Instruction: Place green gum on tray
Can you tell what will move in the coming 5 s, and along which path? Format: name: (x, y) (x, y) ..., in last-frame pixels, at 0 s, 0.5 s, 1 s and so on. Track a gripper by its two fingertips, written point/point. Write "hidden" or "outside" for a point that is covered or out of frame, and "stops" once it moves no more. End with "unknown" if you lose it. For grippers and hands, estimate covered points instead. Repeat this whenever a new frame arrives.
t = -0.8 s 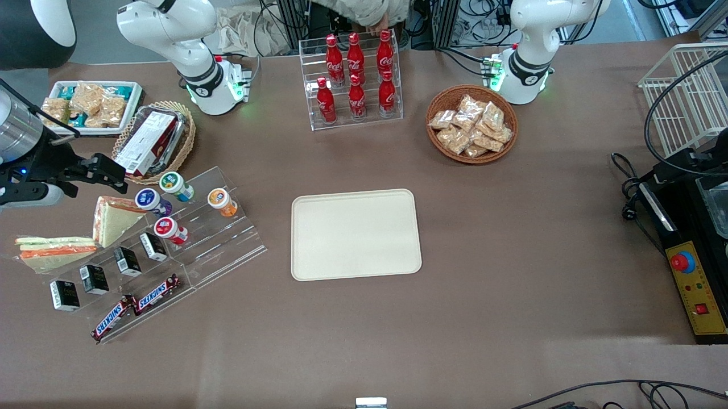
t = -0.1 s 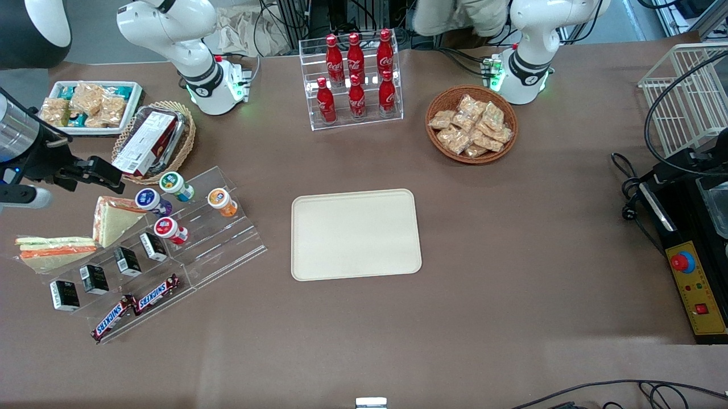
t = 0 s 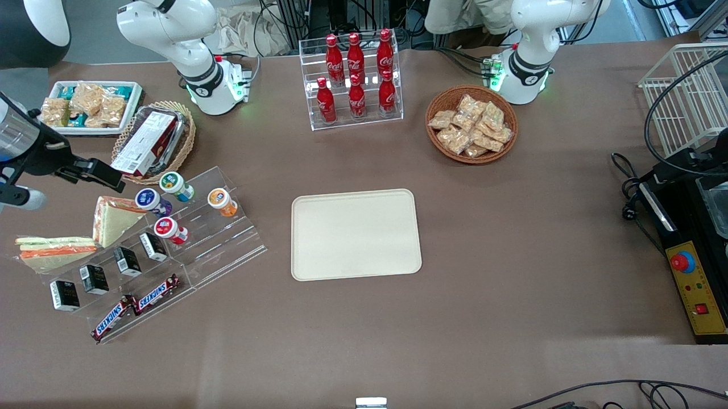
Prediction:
green-lidded gum bottle: (176, 186) (176, 186) (176, 186) (176, 186) (176, 186) (176, 186) (176, 185) (175, 183) (176, 180) (167, 166) (167, 155)
gripper: (80, 182)/(121, 188) (93, 155)/(124, 179) (120, 153)/(146, 174) (145, 160)/(168, 179) (156, 165)/(179, 184) (163, 172)/(185, 190) (160, 177)/(181, 194) (161, 182)/(174, 193) (161, 181)/(174, 192) (155, 167)/(168, 179) (137, 149)/(153, 159)

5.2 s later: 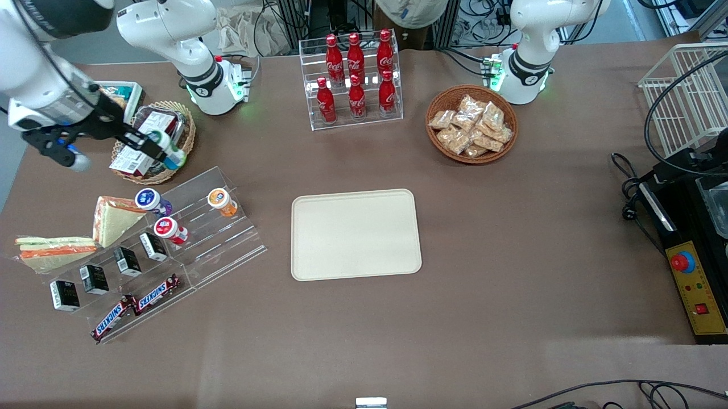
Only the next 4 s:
green-lidded gum bottle: (168, 152) (250, 168) (295, 193) (310, 210) stops
gripper: (145, 148)/(162, 158) (238, 156)/(255, 169) (283, 192)/(298, 204) (301, 205)/(315, 215) (303, 206)/(316, 214) (297, 203)/(318, 217) (296, 203)/(320, 217) (273, 164)/(309, 173) (146, 170)/(192, 165)

